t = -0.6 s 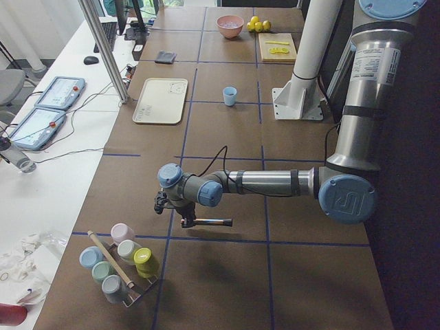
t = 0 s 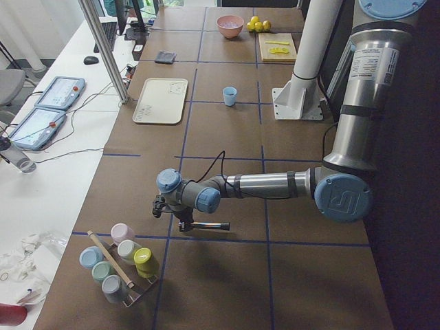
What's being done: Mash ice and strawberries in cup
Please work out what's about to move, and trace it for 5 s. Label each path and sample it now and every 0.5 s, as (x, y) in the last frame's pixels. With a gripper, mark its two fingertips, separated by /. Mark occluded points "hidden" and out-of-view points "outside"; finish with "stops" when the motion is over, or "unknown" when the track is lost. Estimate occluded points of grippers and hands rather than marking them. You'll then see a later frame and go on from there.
robot's left gripper: (191, 229)/(192, 223) (190, 230)/(192, 219) (186, 230)/(189, 211) (174, 216)/(179, 196) (175, 231)/(181, 208) (190, 244)/(194, 218) stops

